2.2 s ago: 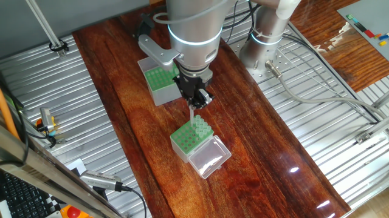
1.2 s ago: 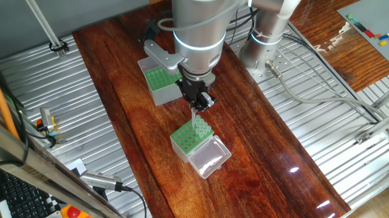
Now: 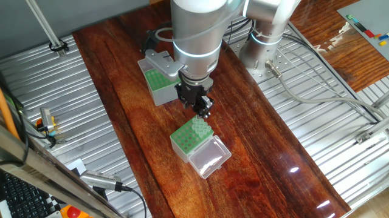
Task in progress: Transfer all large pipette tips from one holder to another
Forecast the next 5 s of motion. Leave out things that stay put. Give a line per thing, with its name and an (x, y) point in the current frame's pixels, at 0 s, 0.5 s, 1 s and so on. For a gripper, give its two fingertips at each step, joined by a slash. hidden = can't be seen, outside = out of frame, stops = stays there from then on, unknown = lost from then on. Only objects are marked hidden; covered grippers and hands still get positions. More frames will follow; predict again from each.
gripper: (197, 115)/(190, 108) (197, 113)/(186, 105) (190, 89)/(179, 84) (188, 87)/(177, 82) (188, 87)/(178, 81) (182, 80)/(173, 74) (179, 66)/(174, 63) (181, 67)/(172, 62) (171, 61)/(167, 58) stops

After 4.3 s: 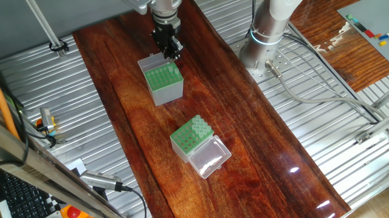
gripper: (171, 60)/(167, 58) (170, 61)/(166, 58) (170, 64)/(166, 61) (170, 64)/(166, 61) (170, 68)/(166, 65) (171, 71)/(168, 68) (171, 71)/(168, 68) (171, 70)/(168, 67) (171, 69)/(168, 67) (171, 66)/(169, 65) (172, 59)/(171, 58)

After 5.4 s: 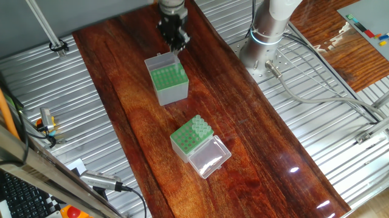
clear large pipette tip: (177, 63) (179, 53) (177, 48) (177, 49) (179, 54) (184, 72) (186, 76) (191, 88) (195, 100) (193, 102) (189, 110)
gripper: (176, 52)/(174, 50) (178, 43)/(176, 42) (175, 37)/(173, 36) (176, 37)/(174, 36) (178, 41)/(176, 40) (184, 60)/(182, 58) (184, 62)/(182, 60) (189, 73)/(187, 72) (195, 87)/(193, 86) (194, 89)/(192, 87) (189, 100)/(186, 99)

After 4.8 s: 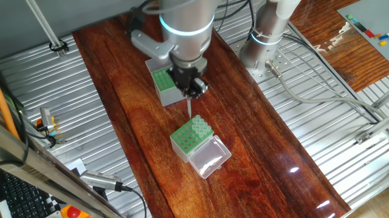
clear large pipette tip: (189, 108) (190, 113) (190, 116) (191, 118) (193, 120) (192, 130) stops
gripper: (189, 97)/(187, 95) (190, 103)/(188, 101) (189, 104)/(187, 102) (191, 106)/(189, 105) (195, 110)/(192, 108) (197, 110)/(191, 106) (199, 97)/(188, 91) (199, 90)/(188, 85) (199, 88)/(189, 82) (187, 73)/(177, 68) (186, 73)/(176, 68)

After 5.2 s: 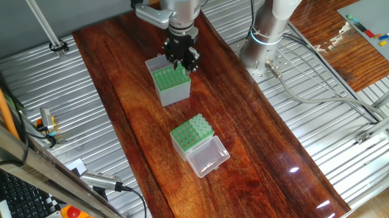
gripper: (185, 72)/(176, 67) (179, 70)/(170, 65) (180, 70)/(171, 65) (179, 70)/(170, 65) (186, 70)/(178, 65) (190, 73)/(181, 68) (190, 72)/(181, 67) (188, 75)/(179, 70) (187, 71)/(183, 69) stops

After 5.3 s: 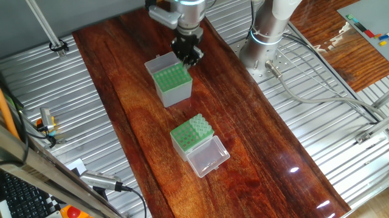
clear large pipette tip: (185, 76) (187, 70) (188, 64) (190, 62) (194, 68) (198, 73) (201, 76) (203, 78) (201, 81) (188, 96) (188, 95)
gripper: (187, 66)/(185, 65) (190, 55)/(187, 54) (189, 50)/(186, 49) (189, 50)/(187, 49) (189, 50)/(187, 49) (197, 60)/(195, 59) (206, 68)/(203, 67) (205, 68)/(203, 67) (201, 73)/(198, 71) (190, 86)/(188, 84) (191, 86)/(188, 84)

